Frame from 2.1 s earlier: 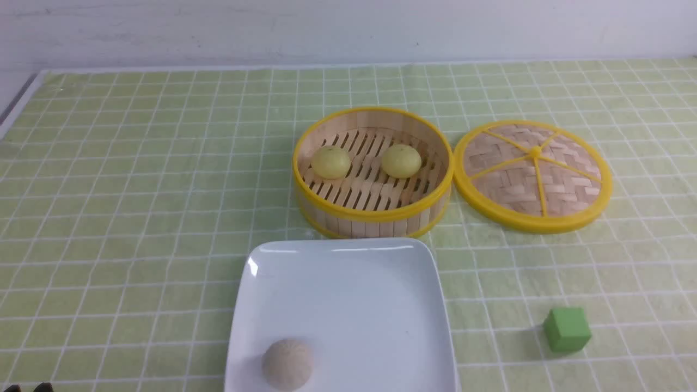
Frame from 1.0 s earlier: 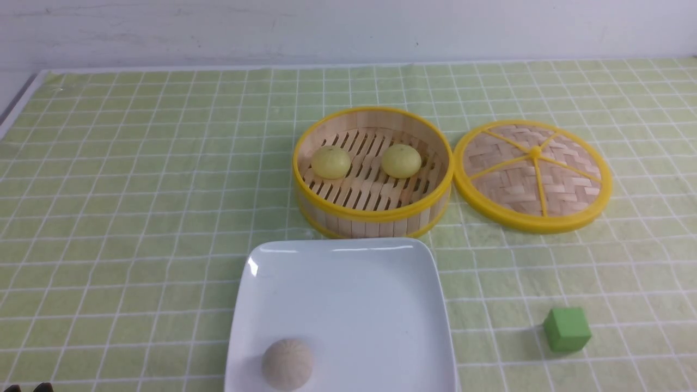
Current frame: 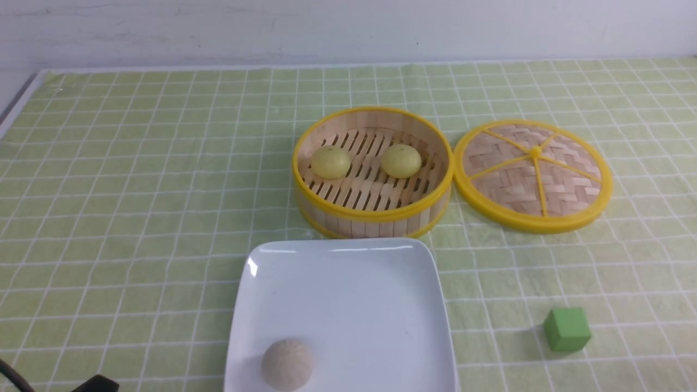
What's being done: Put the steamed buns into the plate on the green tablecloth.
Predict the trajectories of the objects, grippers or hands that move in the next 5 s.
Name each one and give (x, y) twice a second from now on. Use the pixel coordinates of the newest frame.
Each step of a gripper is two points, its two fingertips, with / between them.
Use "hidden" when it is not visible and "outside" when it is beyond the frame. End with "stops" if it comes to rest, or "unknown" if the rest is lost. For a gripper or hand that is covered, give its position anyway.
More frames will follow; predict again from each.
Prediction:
yellow steamed bun: (401, 161) (401, 161) (401, 161) (401, 161) (401, 161) (400, 160) (392, 228) (384, 296) (382, 319) stops
robot's left gripper: outside/(101, 388) (12, 318)/(13, 317) outside (132, 379)/(134, 378) (126, 345)/(134, 342) (124, 344)/(136, 339) (124, 345)/(136, 339) (122, 345)/(138, 339) (184, 235)/(184, 235) (307, 142)/(334, 143) (316, 160)/(339, 165)
robot's right gripper: outside outside (685, 377)/(685, 377) (497, 231)/(502, 231) (401, 156)/(422, 150) (401, 164)/(414, 160) (410, 257)/(412, 256) (380, 307)/(409, 299) (593, 271)/(594, 271) (652, 320)/(653, 320) (647, 308)/(648, 308)

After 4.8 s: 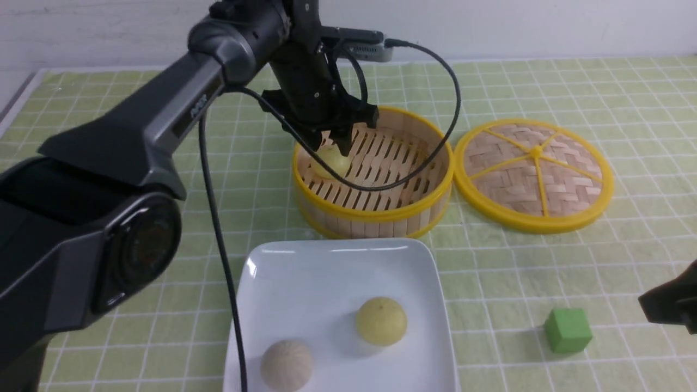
yellow steamed bun: (331, 162) (307, 166) (282, 170) (291, 291) stops
robot's left gripper: (320, 144)/(347, 148) (324, 151)/(326, 151) (276, 154)/(278, 154) (282, 285)/(299, 286) (270, 269)/(304, 271) (269, 271)/(303, 274) (270, 252)/(305, 254) (261, 217)/(289, 217) (181, 197)/(181, 197) (101, 260)/(101, 260) (57, 239)/(57, 239)
robot's right gripper: (647, 308)/(648, 308) (647, 309)/(648, 308) (647, 313)/(649, 312) (655, 299)/(658, 298) outside outside outside outside outside stops

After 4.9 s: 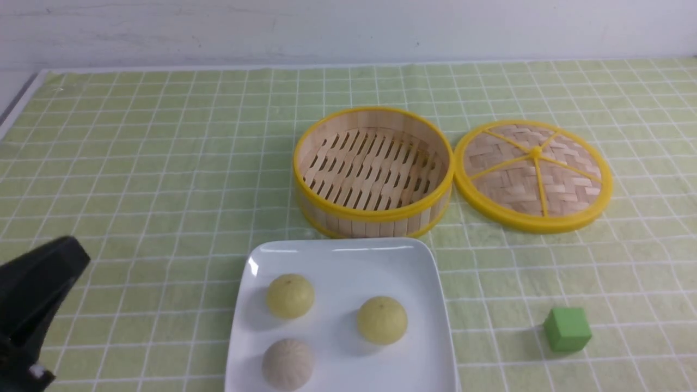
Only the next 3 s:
robot's left gripper: (74, 261)/(74, 261) (67, 278)/(68, 278) (60, 347)/(65, 348) outside stops

